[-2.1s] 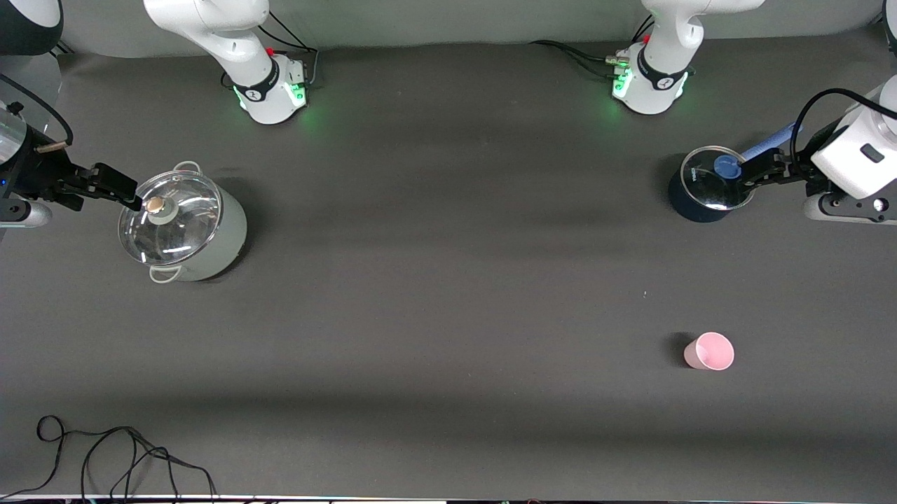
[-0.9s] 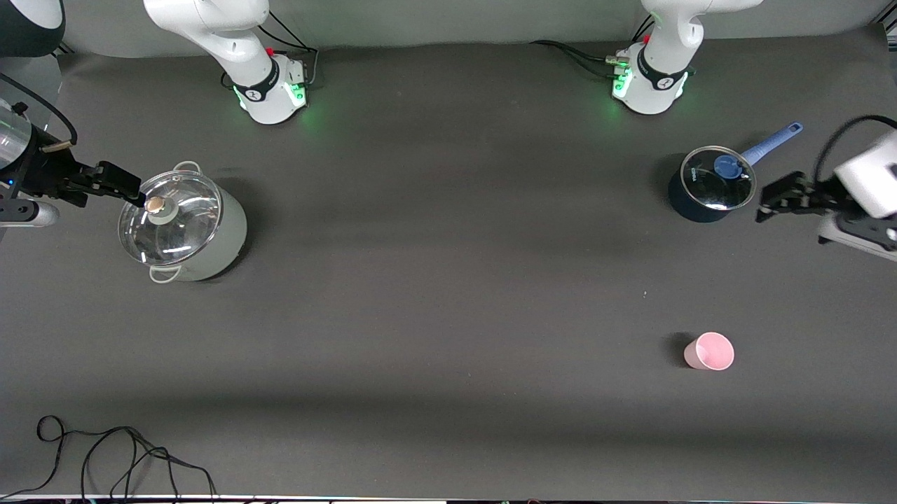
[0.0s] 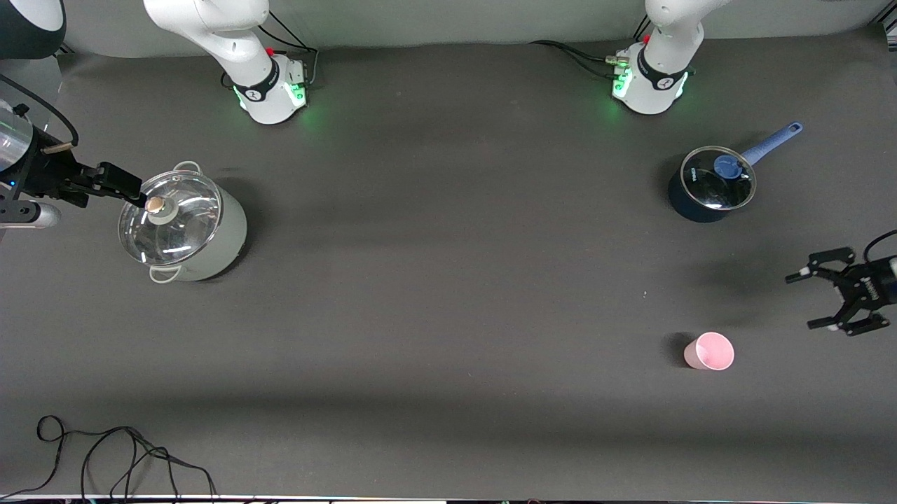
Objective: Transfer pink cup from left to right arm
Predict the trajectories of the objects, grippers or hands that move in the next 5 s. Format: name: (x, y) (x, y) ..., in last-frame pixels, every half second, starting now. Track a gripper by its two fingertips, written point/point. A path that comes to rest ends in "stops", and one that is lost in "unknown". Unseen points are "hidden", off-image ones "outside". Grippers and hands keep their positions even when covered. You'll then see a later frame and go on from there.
pink cup: (709, 351) (709, 351) (709, 351) (709, 352) (710, 355) (695, 356) (626, 339) (525, 275) (463, 229) (428, 203) (428, 204)
robot's left gripper: (786, 283)/(807, 325) (745, 316)/(770, 354) (718, 327)/(745, 361) (692, 339)/(719, 372) (689, 349)/(709, 373) (676, 353)/(696, 376) (606, 336)/(629, 360) (503, 265)/(523, 292) (431, 213)/(452, 242) (416, 197)/(436, 227) (416, 198)/(437, 228)
robot's right gripper: (88, 202)/(142, 202) (89, 202)/(142, 202) (89, 202)/(142, 202) (89, 202)/(142, 202) (89, 202)/(142, 202) (89, 202)/(142, 202) (89, 202)/(142, 202) (95, 199)/(146, 204) (170, 174)/(206, 197) (276, 135)/(304, 172) (352, 146)/(381, 185)

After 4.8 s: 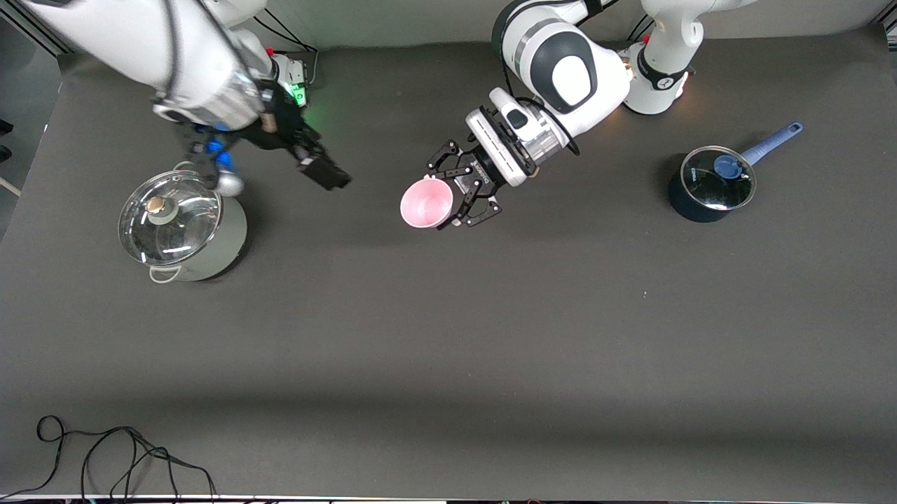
pink cup: (428, 203) (428, 204) (428, 205) (428, 205) (408, 204) (335, 213) (237, 225) (207, 259) (235, 280) (255, 286) (255, 286)
robot's left gripper: (416, 198)/(436, 228) (417, 199)/(437, 229) (417, 199)/(437, 229) (418, 200)/(438, 230) (416, 196)/(440, 231) (438, 216)/(471, 256) (496, 270)/(534, 301) (528, 294)/(568, 323) (538, 302)/(580, 332) (559, 322)/(596, 359) (582, 314)/(614, 357)
robot's right gripper: (318, 143)/(346, 182) (377, 156)/(407, 196) (399, 170)/(431, 207) (414, 183)/(426, 196) (412, 191)/(414, 193) (310, 205)/(312, 206) (213, 223)/(215, 224) (191, 259)/(193, 259) (220, 279)/(222, 279) (241, 287)/(242, 287) (241, 285)/(244, 285)

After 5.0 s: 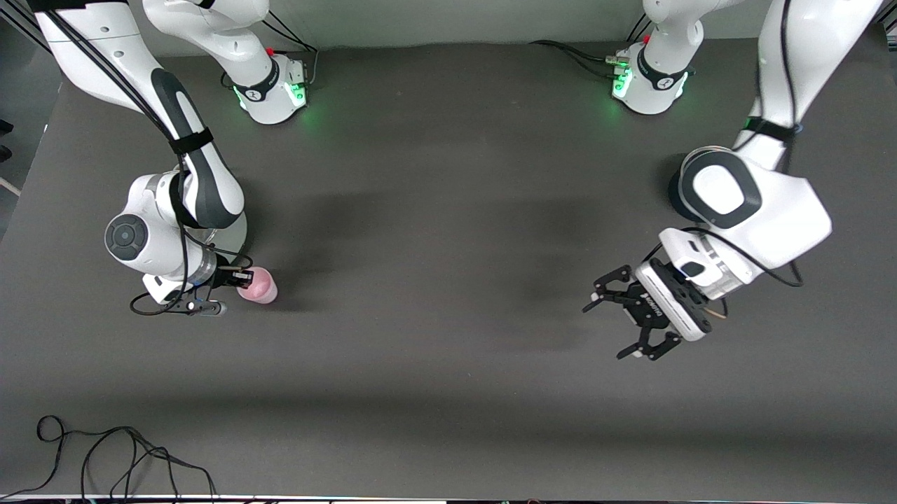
robot's left gripper: (582, 314)/(614, 357) (628, 277)/(666, 308) (670, 250)/(718, 253) (707, 234)/(761, 233) (757, 223)/(813, 227) (757, 212)/(815, 213) stops
robot's right gripper: (241, 285)/(244, 285) (209, 280)/(239, 282) (134, 241)/(178, 243) (45, 196)/(94, 201) (33, 212)/(86, 213) (50, 217)/(104, 216) (67, 205)/(121, 201) (62, 192)/(117, 188) (71, 198)/(125, 194) stops

